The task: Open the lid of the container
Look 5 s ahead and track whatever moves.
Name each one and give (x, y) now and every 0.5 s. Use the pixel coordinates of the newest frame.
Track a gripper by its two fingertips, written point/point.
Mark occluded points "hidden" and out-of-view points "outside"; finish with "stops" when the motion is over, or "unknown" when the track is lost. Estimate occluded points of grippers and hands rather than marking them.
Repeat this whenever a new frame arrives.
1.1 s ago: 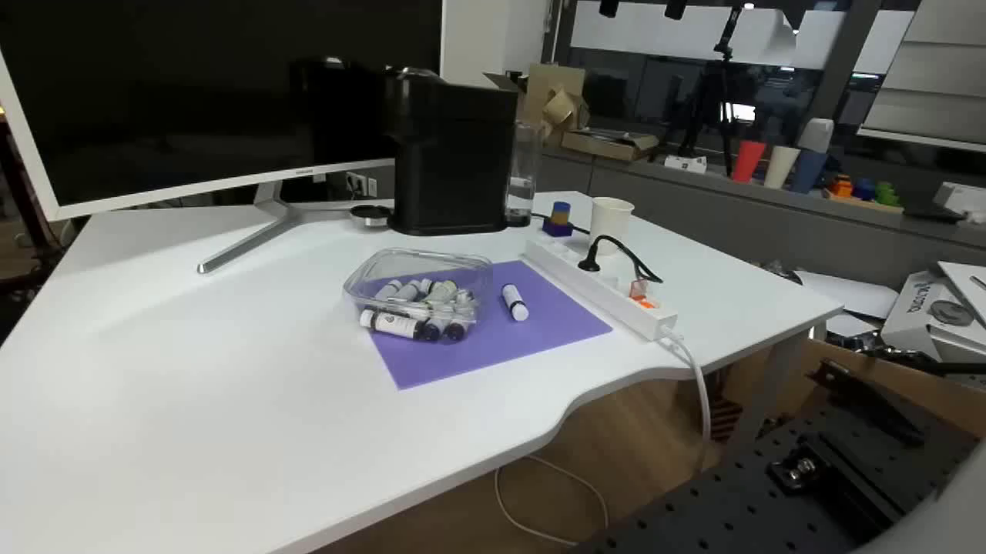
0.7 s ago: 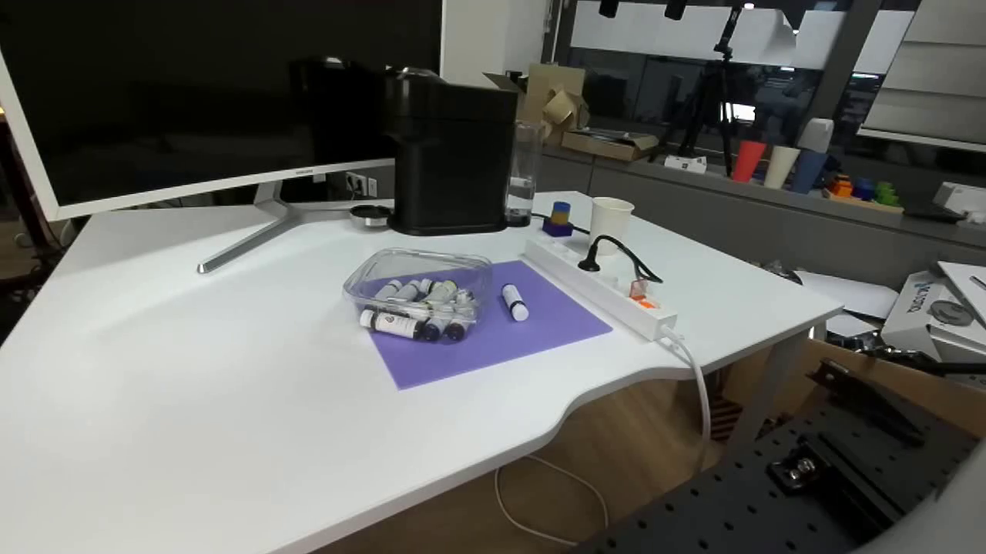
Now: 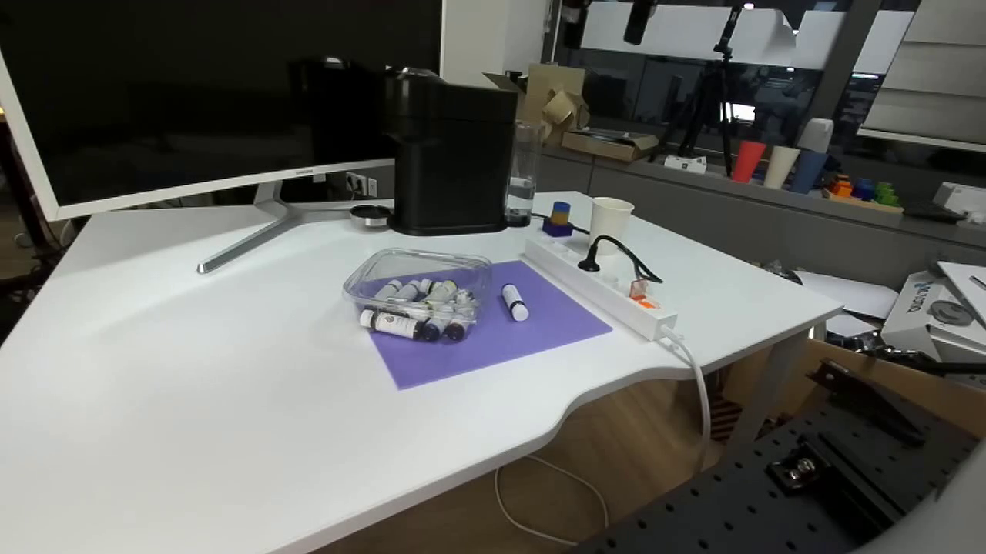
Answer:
gripper: (627, 40)/(573, 46) (534, 114)/(491, 136) (501, 163)/(478, 202) (502, 180)/(484, 221) (495, 194)/(491, 241) (505, 220)/(508, 271) (501, 233)/(508, 288) (503, 233)/(509, 287) (487, 226)/(494, 281) (486, 281)/(493, 335) (475, 268)/(486, 323)

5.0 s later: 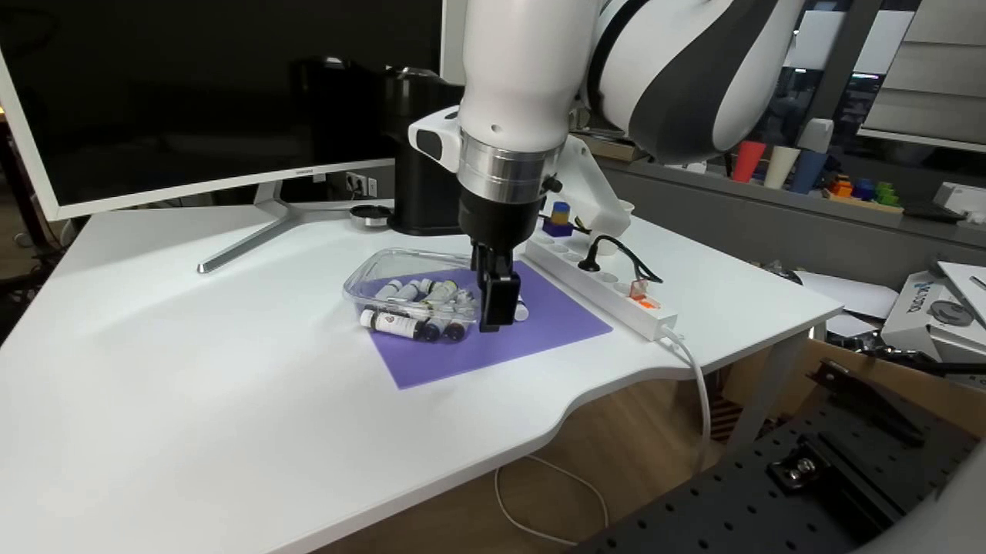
clear plastic lid: (419, 282) (419, 282) (419, 282) (419, 282) (419, 278) (427, 264) (435, 242) (441, 213) (444, 217) (426, 270) (425, 274)
gripper: (475, 268)/(486, 323) (468, 252)/(479, 306) (468, 260)/(480, 313) (466, 264)/(477, 317) (464, 255)/(474, 306) (463, 250)/(471, 300) (453, 217)/(455, 267) (454, 158)/(449, 207) (474, 110)/(463, 158) (510, 140)/(487, 175) (508, 192)/(481, 224)

